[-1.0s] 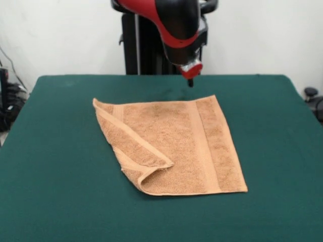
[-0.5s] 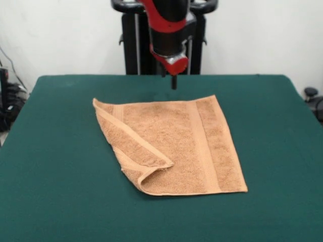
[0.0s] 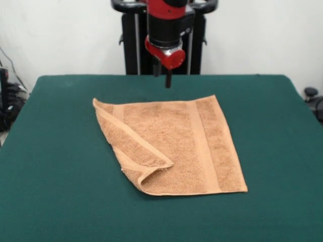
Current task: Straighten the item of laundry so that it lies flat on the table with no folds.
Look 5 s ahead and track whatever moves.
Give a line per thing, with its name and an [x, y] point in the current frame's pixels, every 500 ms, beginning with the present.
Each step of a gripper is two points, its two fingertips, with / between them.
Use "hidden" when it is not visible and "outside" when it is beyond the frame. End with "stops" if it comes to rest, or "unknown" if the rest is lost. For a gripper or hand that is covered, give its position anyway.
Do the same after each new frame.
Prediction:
gripper: [165, 85]/[157, 76] [162, 84]/[154, 75] [151, 85]/[144, 76] [145, 94]/[139, 85] [138, 107]/[132, 97] [137, 107]/[131, 97] [137, 108]/[131, 97] [134, 107]/[128, 97] [131, 104]/[124, 93] [117, 116]/[110, 105] [104, 132]/[98, 120]

